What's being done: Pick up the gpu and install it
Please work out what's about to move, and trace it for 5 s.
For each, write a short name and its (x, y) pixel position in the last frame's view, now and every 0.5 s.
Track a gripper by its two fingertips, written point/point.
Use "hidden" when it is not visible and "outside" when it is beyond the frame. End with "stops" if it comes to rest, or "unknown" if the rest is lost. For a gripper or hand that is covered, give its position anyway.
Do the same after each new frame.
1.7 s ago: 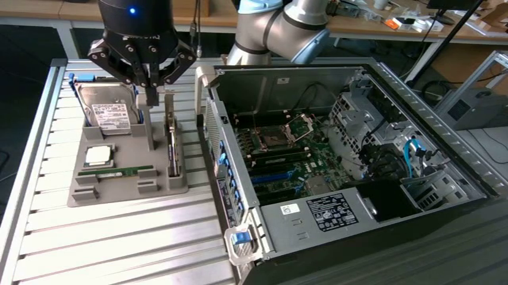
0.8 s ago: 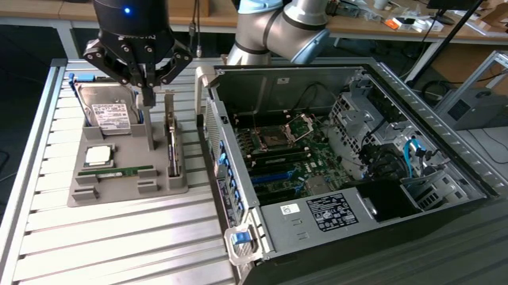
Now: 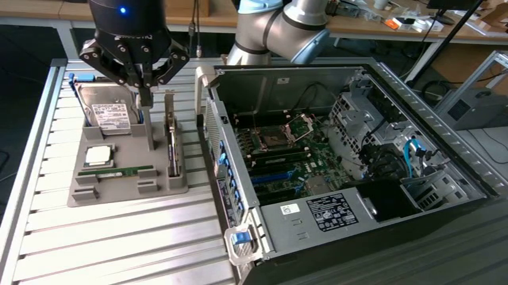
gripper: (147, 101)/(147, 101) (146, 101)/(145, 101) (143, 101)/(143, 101) (140, 101)/(140, 101) (138, 102)/(138, 102) (138, 102)/(138, 102) (138, 102)/(138, 102) (145, 101)/(131, 102) (151, 101)/(124, 101) (152, 102)/(124, 102) (154, 105)/(126, 105)

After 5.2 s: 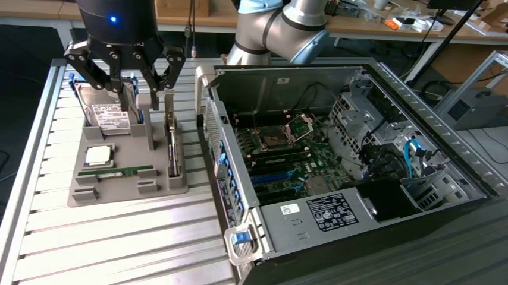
gripper: (154, 105)/(127, 106) (156, 108)/(129, 108) (161, 110)/(135, 111) (166, 110)/(140, 110) (170, 110)/(144, 110) (173, 110)/(147, 110) (175, 110)/(150, 111) (180, 110)/(155, 111) (183, 110)/(158, 111) stops

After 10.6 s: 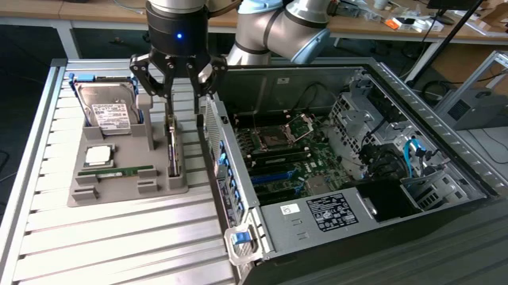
gripper: (195, 109)/(171, 110) (194, 111)/(171, 111) (194, 112)/(171, 113) (194, 113)/(171, 114) (194, 114)/(171, 115) (194, 115)/(171, 116) (194, 116)/(171, 117) (194, 117)/(171, 118) stops

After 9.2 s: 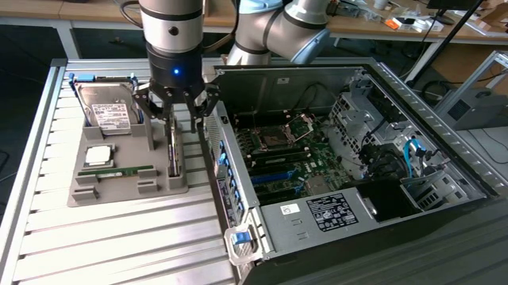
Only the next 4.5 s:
gripper: (191, 129)/(170, 130) (189, 129)/(168, 130) (187, 128)/(166, 129) (185, 128)/(164, 129) (183, 130)/(162, 131) (182, 132)/(161, 133) (182, 133)/(161, 135) (182, 135)/(161, 136) (182, 137)/(162, 139) (181, 139)/(162, 140)

